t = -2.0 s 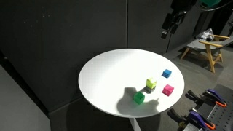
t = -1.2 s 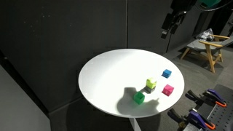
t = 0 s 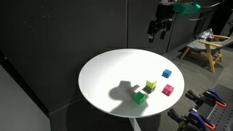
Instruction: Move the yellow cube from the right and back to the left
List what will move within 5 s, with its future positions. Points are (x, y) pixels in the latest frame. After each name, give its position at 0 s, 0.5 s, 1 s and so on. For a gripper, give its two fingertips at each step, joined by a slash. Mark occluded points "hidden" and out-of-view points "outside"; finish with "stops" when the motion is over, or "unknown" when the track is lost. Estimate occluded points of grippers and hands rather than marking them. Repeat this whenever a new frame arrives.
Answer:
gripper: (162, 40)/(152, 43) (157, 45)/(146, 48) (156, 52)/(145, 55) (158, 55)/(148, 59) (159, 58)/(150, 63) (158, 61)/(150, 66) (158, 65)/(150, 70) (158, 67)/(150, 73) (158, 67)/(150, 73) (158, 69)/(150, 74) (156, 70)/(148, 75)

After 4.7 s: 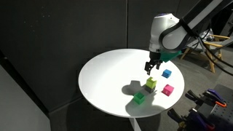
yellow cube: (151, 83) (151, 83) (151, 83) (151, 83) (151, 83) (151, 83) (151, 83) (153, 81) (155, 77) (159, 73) (160, 73)
gripper: (158, 69)/(149, 74) (156, 72)/(148, 77) (156, 74)/(148, 79) (155, 76)/(148, 81) (155, 77)/(148, 83) (155, 79)/(150, 83) (154, 80)/(150, 83) (155, 78)/(152, 81) (158, 74)/(154, 77) (162, 71)/(157, 73) (164, 70)/(159, 72)

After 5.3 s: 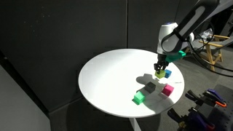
yellow cube: (160, 74) (159, 77) (158, 79) (158, 80) stops
gripper: (163, 71)/(159, 74) (162, 75)/(158, 78) (161, 76)/(157, 78) (162, 76)/(157, 79) (163, 74)/(156, 79) stops

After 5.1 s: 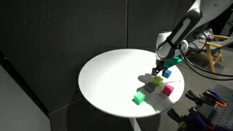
yellow cube: (158, 81) (158, 81) (158, 81) (158, 81) (158, 80) (158, 79) (158, 78) (157, 77) (155, 75) (153, 76) (152, 76)
gripper: (163, 75)/(156, 79) (162, 73)/(154, 77) (161, 74)/(154, 78) (162, 76)/(154, 79) (160, 77)/(156, 80) (160, 76)/(156, 78) (160, 74)/(155, 77) (159, 73)/(154, 75) (156, 72)/(152, 74) (153, 71)/(149, 74) (153, 72)/(149, 75)

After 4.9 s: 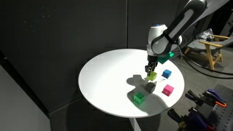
yellow cube: (152, 76) (154, 77) (154, 78) (153, 79) (153, 81) (153, 82) stops
gripper: (153, 72)/(149, 75) (155, 73)/(151, 76) (155, 74)/(152, 77) (154, 75)/(151, 78) (154, 76)/(150, 80) (154, 78)/(150, 81) (155, 76)/(149, 82) (157, 75)/(150, 81) (157, 73)/(151, 79) (159, 70)/(152, 75) (163, 65)/(156, 71)

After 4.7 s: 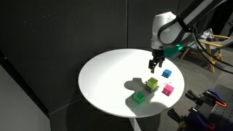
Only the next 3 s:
gripper: (160, 67)/(153, 73) (166, 64)/(158, 69) (173, 61)/(165, 67) (177, 58)/(169, 63) (179, 56)/(170, 60) stops

